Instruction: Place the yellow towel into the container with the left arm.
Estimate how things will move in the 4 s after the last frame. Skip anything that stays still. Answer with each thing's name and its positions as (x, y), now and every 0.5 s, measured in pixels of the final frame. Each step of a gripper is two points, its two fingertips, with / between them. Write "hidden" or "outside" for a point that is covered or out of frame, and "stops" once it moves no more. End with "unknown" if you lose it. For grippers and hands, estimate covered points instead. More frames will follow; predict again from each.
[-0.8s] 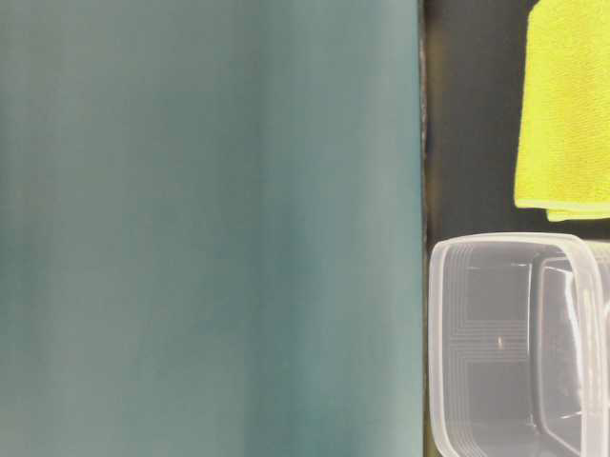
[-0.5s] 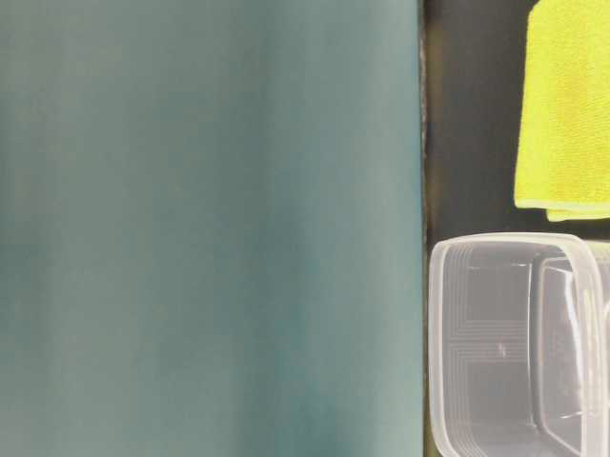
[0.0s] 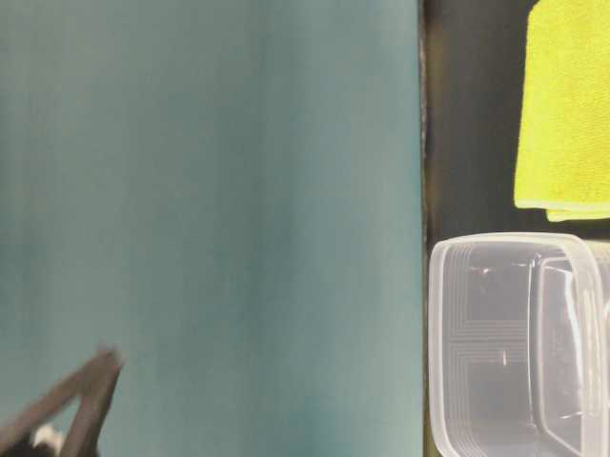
yellow towel: (572, 109) (572, 109) (573, 109) (573, 106) (508, 92) (366, 221) (351, 329) (440, 345) (529, 360)
black robot gripper: (120, 360)/(112, 350) (294, 264)/(288, 249) (468, 169)/(465, 147) (608, 89)/(608, 64) (496, 76)/(496, 61) (328, 226)/(328, 216) (269, 345)/(267, 332) (271, 356)/(265, 336) (272, 367)/(263, 339)

